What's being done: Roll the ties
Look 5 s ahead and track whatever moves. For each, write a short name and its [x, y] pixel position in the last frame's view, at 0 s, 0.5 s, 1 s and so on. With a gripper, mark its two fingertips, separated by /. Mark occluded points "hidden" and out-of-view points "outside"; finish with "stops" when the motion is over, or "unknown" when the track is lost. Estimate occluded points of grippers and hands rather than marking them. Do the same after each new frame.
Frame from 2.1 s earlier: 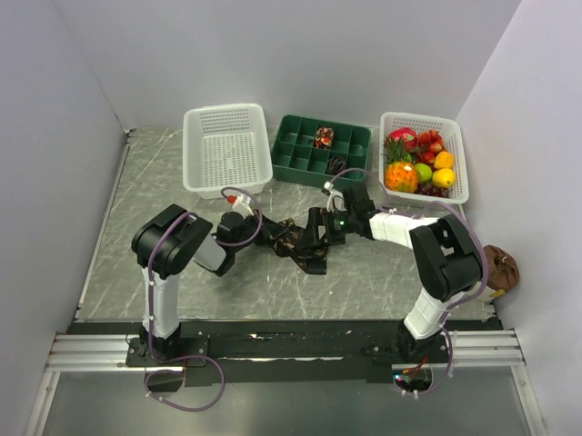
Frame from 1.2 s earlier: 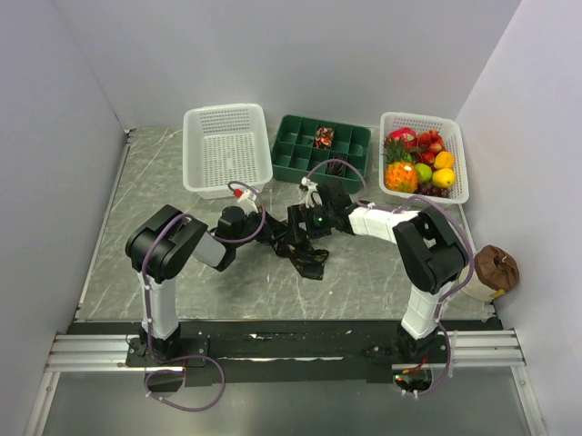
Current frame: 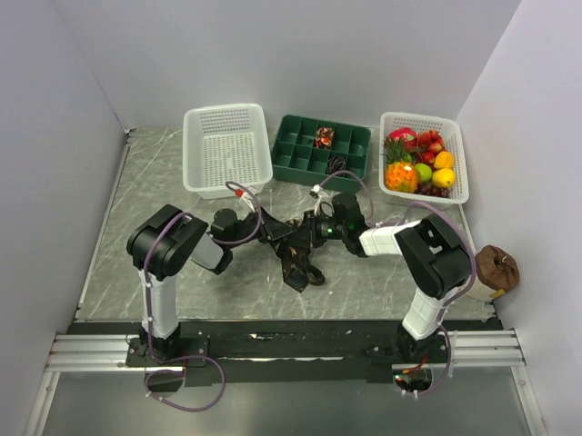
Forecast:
dark gold-patterned tie: [297, 255] [298, 246] [297, 244] [297, 247] [297, 247] [299, 247] [300, 248] [300, 251] [299, 249] [300, 233] [301, 216]
robot's left gripper: [295, 230]/[295, 230] [291, 220]/[294, 220] [247, 209]/[268, 204] [226, 207]/[251, 201] [238, 209]/[262, 207] [261, 233]/[284, 231] [273, 241]/[283, 238] [278, 240]/[284, 238] [281, 237]/[287, 234] [276, 236]/[289, 230] [261, 212]/[280, 205]
robot's right gripper: [288, 241]/[290, 241] [288, 234]/[290, 233] [289, 235]/[291, 233] [284, 232]/[302, 217] [287, 235]/[307, 221] [297, 229]/[317, 222] [288, 237]/[304, 233] [288, 243]/[303, 238] [283, 247]/[299, 238] [292, 241]/[292, 241] [304, 209]/[305, 209]

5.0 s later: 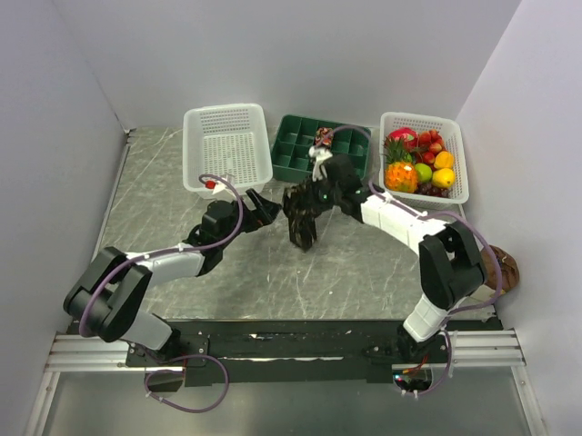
dark gold-patterned tie: [301, 214] [327, 156] [345, 150] [351, 162] [351, 162] [349, 166] [349, 170] [350, 173] [349, 176] stops
robot's left gripper: [260, 213]/[280, 206] [257, 221]/[279, 214] [257, 222]/[279, 216] [260, 220]/[281, 215] [265, 214]/[286, 209] [268, 207]/[289, 203] stops
robot's right gripper: [304, 205]/[305, 204] [335, 121]/[337, 121] [358, 137]/[359, 137] [369, 143]/[371, 143] [357, 160]/[358, 159] [355, 171]/[356, 170] [353, 175]/[354, 175] [341, 174]/[367, 170] [343, 179]/[370, 174] [351, 176]/[351, 176] [345, 189]/[345, 189]

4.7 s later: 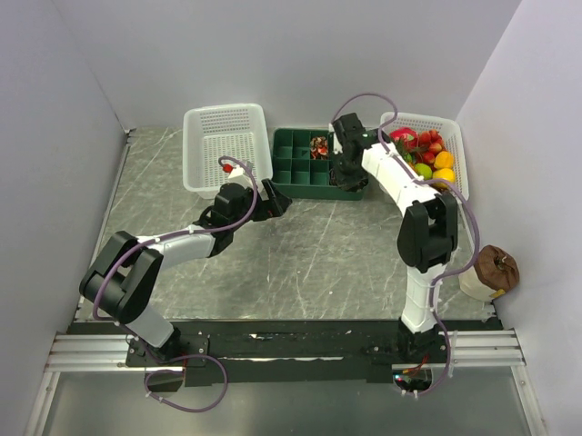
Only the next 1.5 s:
robot's right gripper: [344, 189]/[344, 189] [349, 181]/[349, 181] [356, 178]/[356, 178] [354, 183]/[354, 183]

